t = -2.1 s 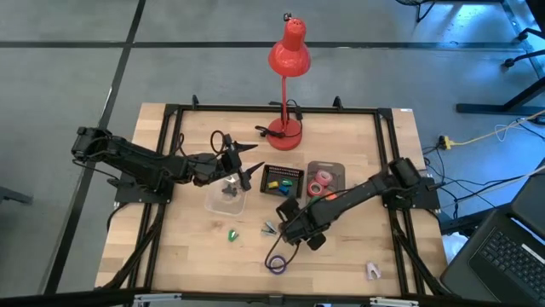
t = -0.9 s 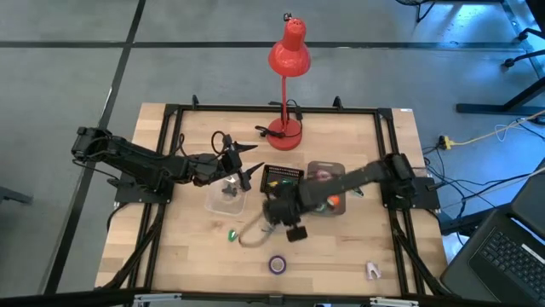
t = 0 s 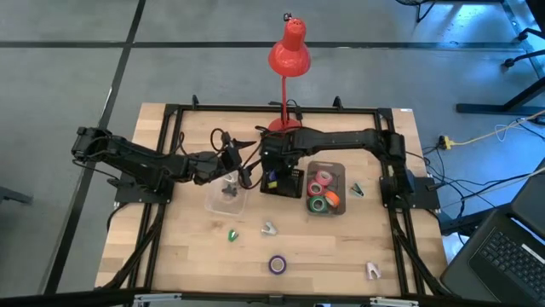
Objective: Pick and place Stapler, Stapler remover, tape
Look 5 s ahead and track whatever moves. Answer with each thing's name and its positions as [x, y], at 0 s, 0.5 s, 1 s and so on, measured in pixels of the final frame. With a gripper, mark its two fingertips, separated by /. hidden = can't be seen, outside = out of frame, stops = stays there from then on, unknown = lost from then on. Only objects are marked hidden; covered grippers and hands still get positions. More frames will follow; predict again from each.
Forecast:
white staple remover: [269, 229] [269, 229] [269, 229] [269, 229] [269, 229] [269, 229] [269, 229] [269, 229] [269, 229] [265, 230] [259, 224]
robot's left gripper: [257, 145]/[264, 160] [257, 145]/[263, 160] [254, 143]/[262, 157] [253, 144]/[261, 159] [258, 163]/[262, 180] [263, 206]/[258, 221] [267, 210]/[261, 225] [270, 215]/[264, 227] [271, 219]/[265, 229] [270, 223]/[267, 228] [265, 225]/[265, 225]
robot's right gripper: [277, 175]/[277, 172] [282, 175]/[281, 172] [278, 179]/[279, 165] [285, 184]/[286, 170] [309, 191]/[313, 178] [305, 189]/[309, 176] [310, 187]/[315, 174] [314, 188]/[319, 175] stops

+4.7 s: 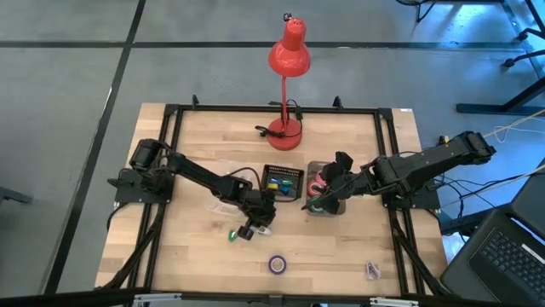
white staple remover: [263, 230] [255, 218] hidden hidden [242, 182] [242, 181] [239, 178] [236, 176] stops
robot's left gripper: [266, 226]/[266, 226] [258, 213]/[258, 213] [236, 177]/[236, 177] [235, 182]/[234, 185] [237, 219]/[236, 225] [224, 222]/[228, 229] [225, 226]/[232, 237] [227, 230]/[234, 242] [223, 232]/[231, 243] [229, 227]/[237, 237] [232, 236]/[234, 239]
robot's right gripper: [314, 188]/[319, 175] [315, 188]/[320, 175] [316, 190]/[321, 177] [316, 191]/[321, 177] [318, 192]/[323, 179] [315, 196]/[321, 183] [316, 196]/[321, 183] stops

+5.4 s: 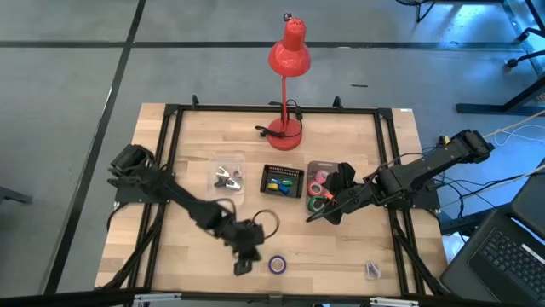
robot's left gripper: [258, 257]/[258, 260] [275, 182]/[275, 184] [276, 171]/[276, 174] [274, 172]/[273, 181] [273, 170]/[272, 187] [255, 172]/[254, 192] [252, 179]/[251, 199] stops
robot's right gripper: [316, 199]/[321, 186] [317, 199]/[322, 185] [317, 197]/[323, 184] [318, 197]/[323, 184] [338, 178]/[348, 168] [355, 185]/[365, 178] [351, 178]/[361, 175] [352, 185]/[360, 183] [352, 193]/[360, 190] [351, 194]/[356, 192] [353, 187]/[353, 187]

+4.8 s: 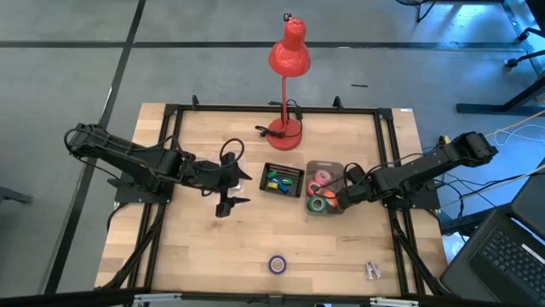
teal staple remover: hidden hidden hidden [307, 208] [287, 205] [277, 206] stops
robot's left gripper: [251, 180]/[250, 199] [248, 174]/[249, 193] [257, 179]/[261, 197] [228, 166]/[236, 181] [250, 170]/[250, 190] [271, 185]/[267, 206] [276, 191]/[270, 211] [276, 189]/[271, 209] [276, 188]/[272, 207] [276, 191]/[273, 205] [274, 199]/[273, 200]
robot's right gripper: [353, 191]/[353, 191] [355, 179]/[355, 179] [317, 205]/[317, 205] [316, 211]/[316, 211] [288, 212]/[288, 212] [280, 210]/[280, 210] stops

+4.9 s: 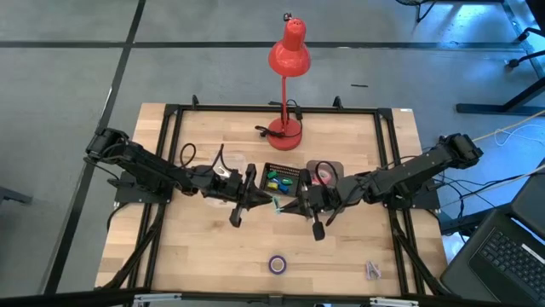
teal staple remover: [277, 206] [277, 205] hidden hidden hidden hidden [225, 200] stops
robot's left gripper: [274, 198]/[274, 199] [273, 199]/[273, 199] [270, 198]/[270, 198] [237, 172]/[237, 172] [223, 191]/[223, 191] [231, 188]/[232, 194] [221, 211]/[219, 219] [218, 206]/[218, 215] [228, 190]/[230, 198] [232, 190]/[234, 198] [233, 191]/[234, 199]
robot's right gripper: [280, 211]/[280, 211] [280, 211]/[280, 210] [290, 212]/[289, 198] [301, 208]/[302, 194] [302, 207]/[302, 193] [302, 207]/[303, 193] [312, 245]/[309, 231] [329, 281]/[336, 274] [302, 273]/[307, 265] [282, 263]/[288, 255] [278, 265]/[281, 260]

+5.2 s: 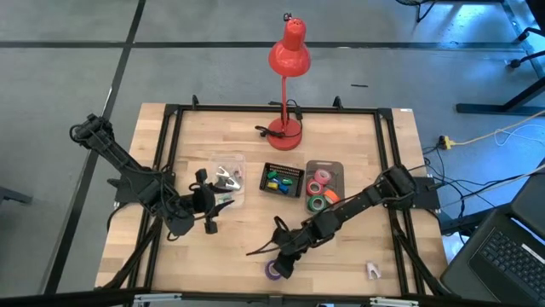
purple tape roll: [273, 270] [297, 210] hidden hidden hidden hidden [330, 176] stops
gray tray of tape rolls: [324, 187] [332, 175] stops
robot's right gripper: [278, 261]/[279, 260] [302, 207]/[303, 205] [329, 172]/[331, 171] [337, 176]/[338, 175] [330, 174]/[335, 169] [332, 180]/[338, 175] [348, 246]/[354, 242] [363, 274]/[370, 272] [363, 276]/[370, 274] [366, 274]/[372, 273] [368, 275]/[368, 275]

